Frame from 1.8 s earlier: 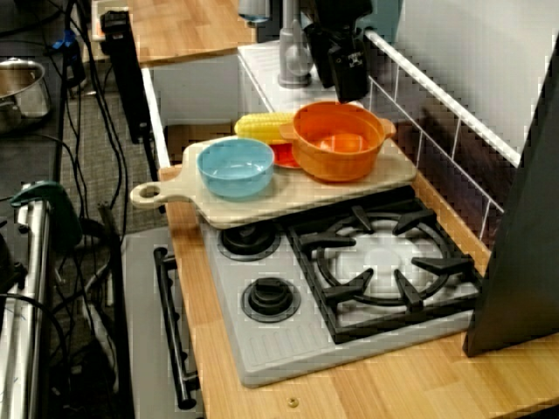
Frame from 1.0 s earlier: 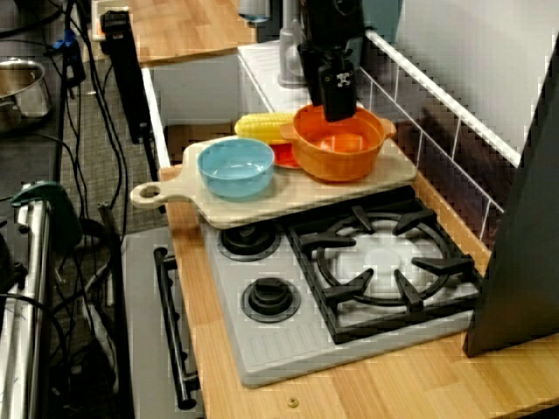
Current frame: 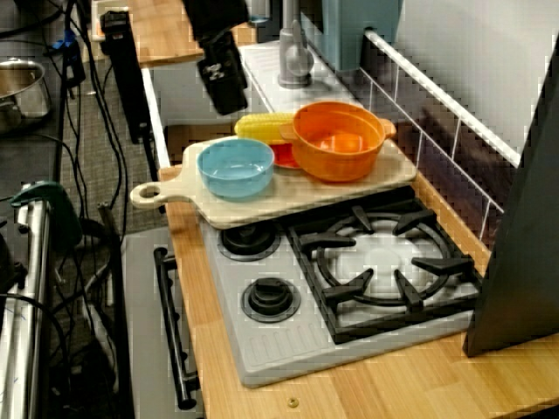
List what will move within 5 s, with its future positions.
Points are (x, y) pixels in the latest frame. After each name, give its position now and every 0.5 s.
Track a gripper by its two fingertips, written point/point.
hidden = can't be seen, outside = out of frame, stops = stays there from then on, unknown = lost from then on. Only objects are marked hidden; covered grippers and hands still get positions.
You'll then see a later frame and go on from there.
light blue bowl: (236, 168) (236, 168) (236, 168) (236, 168) (236, 168) (236, 168) (238, 163) (247, 148) (268, 120) (285, 103) (323, 94)
orange pot: (338, 141) (338, 141) (338, 141) (338, 141) (338, 141) (338, 141) (340, 140) (345, 138) (351, 140) stops
toy salmon sushi: (341, 146) (341, 146) (341, 146) (341, 146) (341, 146) (341, 146) (343, 145) (347, 143) (355, 143) stops
black robot gripper: (232, 111)/(234, 87) (217, 148)/(225, 120) (227, 176)/(237, 144) (229, 188)/(239, 153) (229, 199)/(240, 162) (231, 213)/(242, 173) (234, 199)/(240, 177) (245, 178)/(248, 165) (266, 148)/(267, 136) (282, 130)/(284, 119) (321, 121)/(321, 109)

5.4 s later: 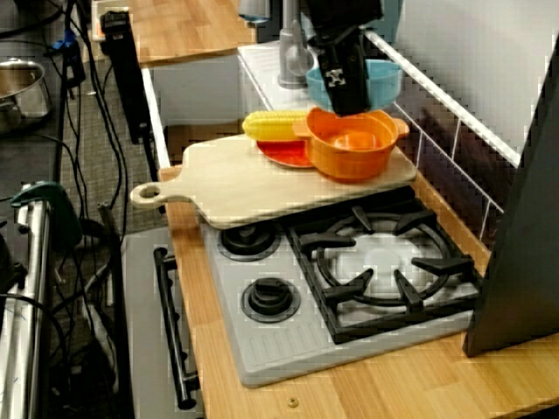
light blue bowl: (354, 86) (383, 128) (404, 170) (392, 210) (371, 238) (369, 236) stops
black robot gripper: (352, 113)/(351, 102) (379, 161)/(379, 148) (397, 210)/(397, 194) (383, 251)/(385, 235) (360, 283)/(363, 264) (354, 289)/(367, 247) (350, 251)/(362, 209) (336, 205)/(342, 170) (323, 160)/(323, 130) (319, 134)/(314, 109) (316, 117)/(307, 96)

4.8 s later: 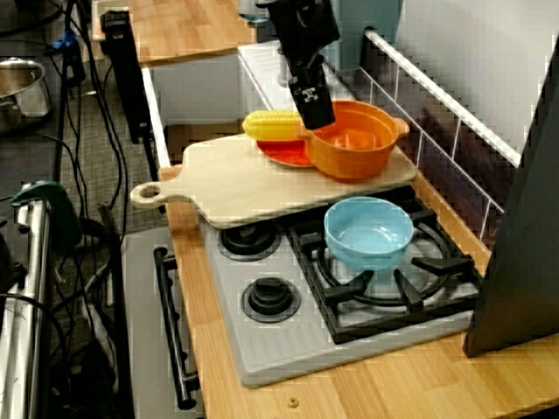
black robot gripper: (321, 127)/(314, 103) (313, 107)/(301, 89) (317, 105)/(302, 87) (321, 103)/(302, 86) (325, 100)/(302, 85) (333, 103)/(309, 88) (342, 105)/(315, 91) (341, 116)/(316, 101) (341, 127)/(317, 110) (335, 122)/(326, 114) (331, 120)/(325, 113)

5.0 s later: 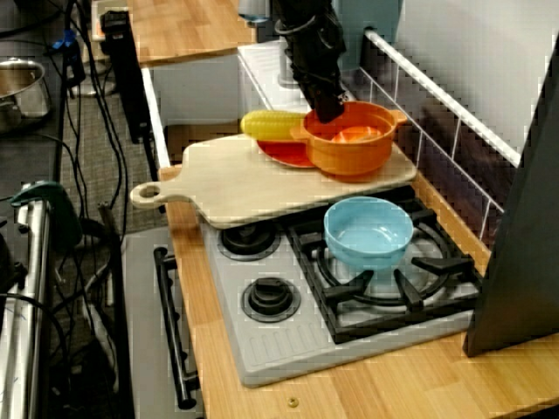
orange pot: (349, 137) (338, 135) (327, 127) (315, 119) (294, 120) (265, 134) (239, 148) (233, 159) (234, 164) stops
toy salmon sushi: (355, 139) (345, 137) (333, 128) (321, 118) (300, 120) (269, 136) (243, 151) (235, 164) (235, 171) stops
black robot gripper: (331, 120)/(325, 113) (322, 117)/(317, 111) (313, 107)/(309, 101) (304, 98)/(300, 91) (286, 100)/(284, 92) (262, 110)/(260, 103) (240, 122)/(238, 114) (234, 132)/(232, 123) (235, 132)/(233, 124) (236, 137)/(232, 118) (243, 123)/(238, 105)

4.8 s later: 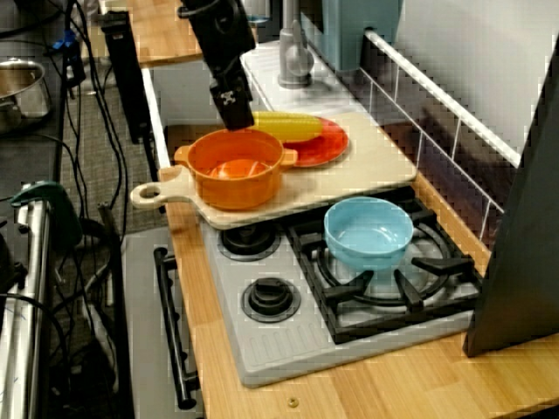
yellow corn cob: (279, 127) (279, 127) (279, 127) (279, 127) (279, 127) (279, 129) (279, 130) (278, 131) (276, 131) (282, 119) (293, 99)
black robot gripper: (240, 127)/(236, 109) (249, 117)/(241, 99) (266, 106)/(252, 90) (281, 111)/(262, 94) (294, 127)/(271, 109) (293, 131)/(272, 113) (291, 134)/(274, 116) (290, 136)/(275, 119) (288, 136)/(273, 119) (292, 121)/(278, 106) (304, 98)/(288, 84)

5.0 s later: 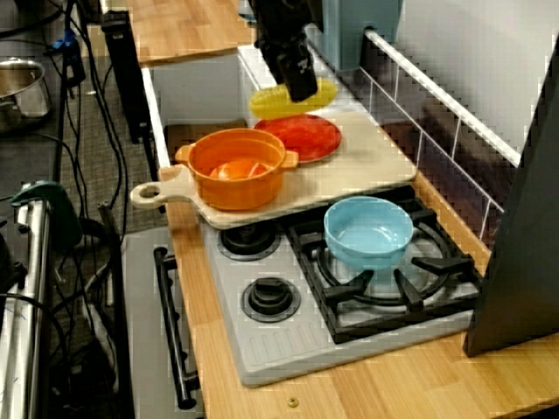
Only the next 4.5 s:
yellow corn cob: (293, 99) (321, 110) (348, 120) (365, 144) (374, 148) (380, 132) (380, 111) (379, 88) (368, 87) (350, 65)
black robot gripper: (304, 98)/(288, 84) (331, 110)/(317, 96) (358, 123)/(345, 107) (375, 148)/(363, 129) (384, 152)/(373, 133) (389, 133)/(377, 116) (388, 113)/(375, 98) (390, 96)/(373, 80) (380, 98)/(363, 80) (362, 75)/(346, 58)

